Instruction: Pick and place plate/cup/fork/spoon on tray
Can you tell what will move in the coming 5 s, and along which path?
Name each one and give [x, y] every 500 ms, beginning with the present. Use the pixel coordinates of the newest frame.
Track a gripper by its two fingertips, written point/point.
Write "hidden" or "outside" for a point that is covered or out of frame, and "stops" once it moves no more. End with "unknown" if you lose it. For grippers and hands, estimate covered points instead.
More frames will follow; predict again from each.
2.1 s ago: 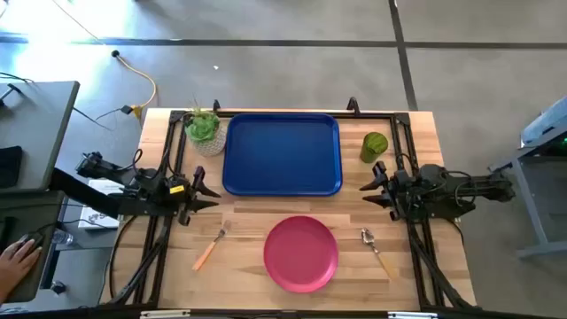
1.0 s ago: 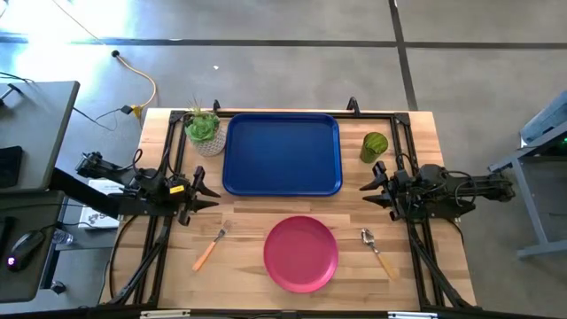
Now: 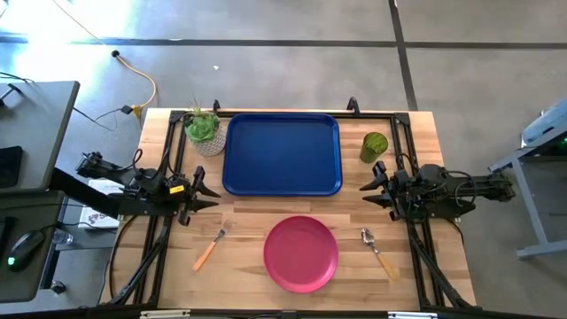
robot's left gripper: [221, 198]/[219, 204] [221, 198]/[219, 204] [221, 198]/[219, 204] [221, 196]/[219, 202] [218, 182]/[217, 187] [210, 167]/[209, 171] [205, 150]/[205, 155] [205, 155]/[207, 159] [195, 183]/[198, 186] [197, 200]/[202, 203] [199, 212]/[204, 215]

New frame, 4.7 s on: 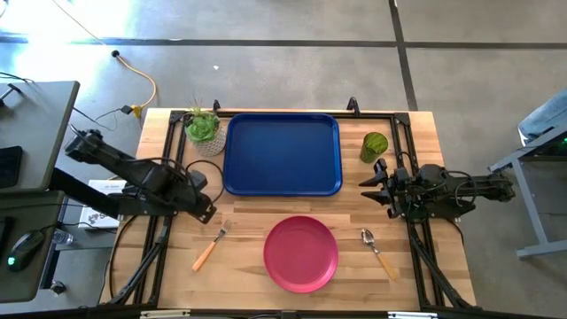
fork with wooden handle: [212, 245] [212, 245] [212, 245] [212, 245] [212, 245] [212, 245] [217, 247] [228, 240] [242, 216] [249, 182] [246, 161]
robot's left gripper: [196, 205]/[201, 208] [198, 217]/[205, 221] [202, 230]/[209, 234] [205, 242]/[211, 246] [206, 245]/[213, 248] [206, 246]/[212, 249] [210, 247]/[212, 248] [228, 243]/[230, 243] [245, 217]/[247, 217] [249, 181]/[251, 181] [244, 160]/[246, 160]

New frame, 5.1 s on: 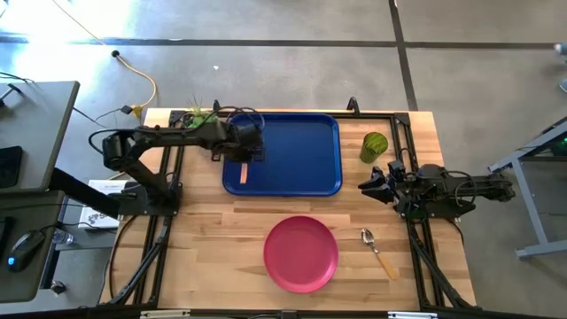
robot's left gripper: [244, 158]/[246, 158] [242, 158]/[244, 158] [240, 163]/[242, 163] [238, 158]/[240, 159] [239, 160]/[242, 160] [238, 160]/[242, 160] [238, 160]/[243, 160] [240, 159]/[245, 159] [247, 151]/[252, 152] [258, 140]/[261, 142] [260, 148]/[262, 152]
robot's right gripper: [361, 192]/[358, 187] [361, 192]/[358, 187] [361, 192]/[358, 188] [361, 192]/[358, 188] [361, 192]/[358, 188] [361, 193]/[358, 189] [360, 193]/[357, 189] [360, 193]/[357, 189] [362, 186]/[359, 183] [383, 160]/[378, 157] [380, 144]/[378, 141]

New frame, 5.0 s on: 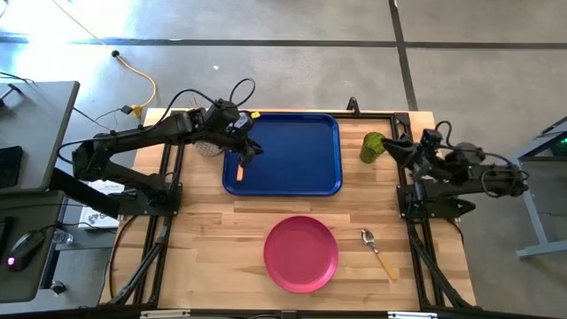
green translucent cup: [373, 147] [373, 147] [373, 147] [373, 147] [373, 147] [373, 147] [373, 146] [372, 145] [372, 143] [364, 123] [343, 102]
robot's right gripper: [380, 144]/[378, 141] [373, 138]/[377, 137] [389, 140]/[394, 142] [387, 142]/[393, 142] [383, 140]/[389, 139] [383, 140]/[389, 140] [381, 143]/[388, 143] [383, 143]/[385, 143] [383, 141]/[383, 141] [374, 119]/[374, 119] [359, 89]/[359, 89]

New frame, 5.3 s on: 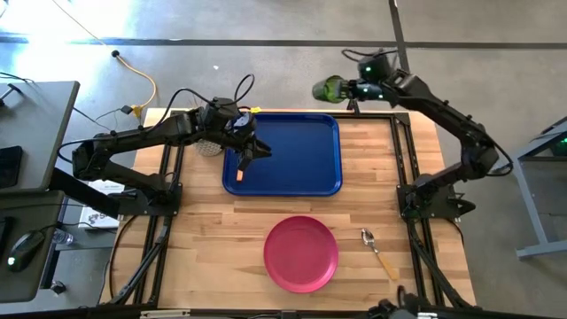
green translucent cup: [330, 90] [323, 114] [324, 117] [325, 119] [324, 124] [323, 129] stops
robot's right gripper: [344, 90]/[344, 90] [335, 114]/[335, 114] [337, 112]/[337, 112] [338, 114]/[338, 114] [333, 123]/[333, 123] [333, 124]/[333, 124] [332, 125]/[332, 125] [330, 126]/[333, 125] [331, 120]/[335, 119] [332, 115]/[336, 114] [323, 129]/[328, 128]

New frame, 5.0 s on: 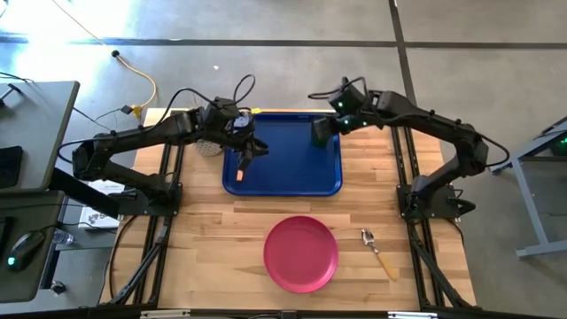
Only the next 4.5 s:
pink plate: [300, 253] [300, 253] [300, 253] [300, 253] [300, 253] [300, 253] [298, 253] [295, 252] [299, 232] [289, 191]
robot's left gripper: [267, 149]/[268, 154] [261, 176]/[262, 181] [259, 194]/[261, 198] [265, 214]/[268, 218] [270, 223]/[273, 227] [270, 225]/[273, 229] [271, 226]/[272, 227] [273, 228]/[273, 228] [270, 208]/[270, 208] [254, 173]/[254, 173]

